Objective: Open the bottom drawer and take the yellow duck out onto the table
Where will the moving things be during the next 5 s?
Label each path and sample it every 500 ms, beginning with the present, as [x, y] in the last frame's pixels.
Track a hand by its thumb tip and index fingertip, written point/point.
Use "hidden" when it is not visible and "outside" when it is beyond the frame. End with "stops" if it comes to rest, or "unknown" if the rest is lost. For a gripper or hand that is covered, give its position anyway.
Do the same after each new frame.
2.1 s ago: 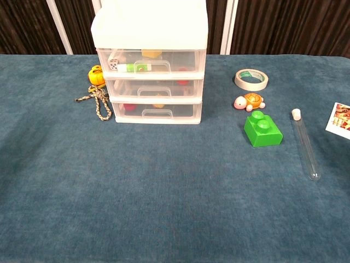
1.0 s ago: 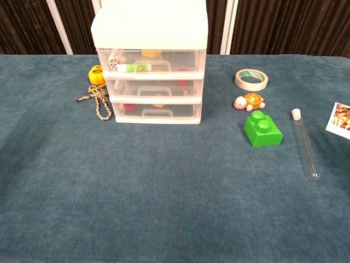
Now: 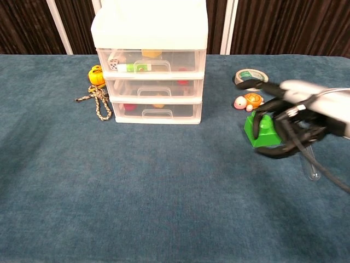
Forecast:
five-fingered robot hand: [256, 150]/[238, 86] [184, 158]/[169, 116] [155, 151]/[146, 120] [141, 156]/[138, 129] [145, 150]/[143, 125] [149, 142]/[149, 118] [148, 143]/[149, 119] [147, 141]/[149, 118] [146, 140]/[148, 117] [144, 139]/[146, 117] [142, 140]/[144, 117]

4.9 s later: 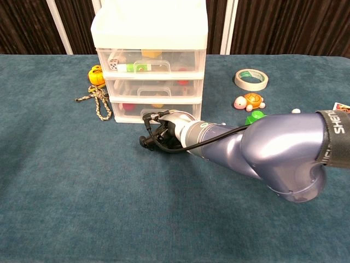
yellow rubber duck: [157, 102] [156, 103] [154, 107] [149, 114] [147, 119] [147, 119] [147, 119] [147, 119] [148, 119] [147, 124] [144, 132]
clear plastic drawer: [157, 103] [155, 104] [152, 107] [148, 113] [145, 119] [145, 119] [145, 119] [145, 119] [145, 119] [144, 124] [142, 133]
white plastic drawer cabinet: [153, 59] [150, 60] [148, 61] [146, 61] stops
red cap: [129, 105] [126, 106] [124, 109] [119, 115] [116, 121] [116, 121] [116, 121] [116, 121] [116, 121] [114, 125] [110, 133]
small white box: [187, 95] [186, 97] [185, 101] [183, 107] [182, 113] [182, 113] hidden hidden hidden hidden hidden
five-fingered robot hand: [142, 139]/[145, 117] [139, 143]/[142, 119] [137, 149]/[138, 123] [133, 158]/[132, 130] [130, 170]/[125, 142] [131, 171]/[123, 141] [147, 134]/[138, 103] [150, 144]/[140, 116] [143, 147]/[135, 118] [141, 152]/[131, 131] [141, 159]/[128, 140]

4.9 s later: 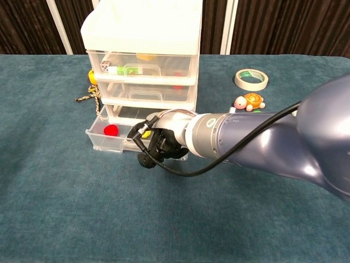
yellow rubber duck: [144, 131] [142, 137] [142, 137] [142, 137] [142, 137] [142, 137] [142, 137] [142, 137] [141, 137] [141, 137] [136, 132]
clear plastic drawer: [142, 131] [141, 138] stops
red cap: [111, 131] [109, 138] stops
five-fingered robot hand: [141, 157]/[129, 138] [143, 165]/[128, 145] [141, 153]/[128, 121] [147, 133]/[130, 102] [150, 134]/[128, 105] [152, 144]/[127, 118] [153, 145]/[131, 124] [151, 144]/[134, 130] [147, 144]/[135, 133] [146, 144]/[135, 133] [140, 141]/[129, 127]

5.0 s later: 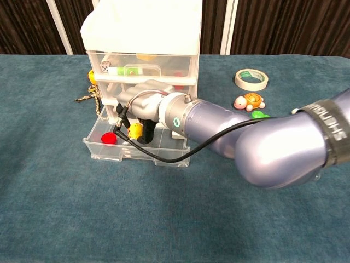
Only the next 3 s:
yellow rubber duck: [136, 131] [158, 111] [201, 124] [213, 148] [213, 159] stops
five-fingered robot hand: [140, 140]/[129, 127] [166, 122]/[151, 106] [208, 134]/[193, 120] [220, 157]/[205, 144] [231, 164]/[198, 134] [253, 144]/[220, 105] outside

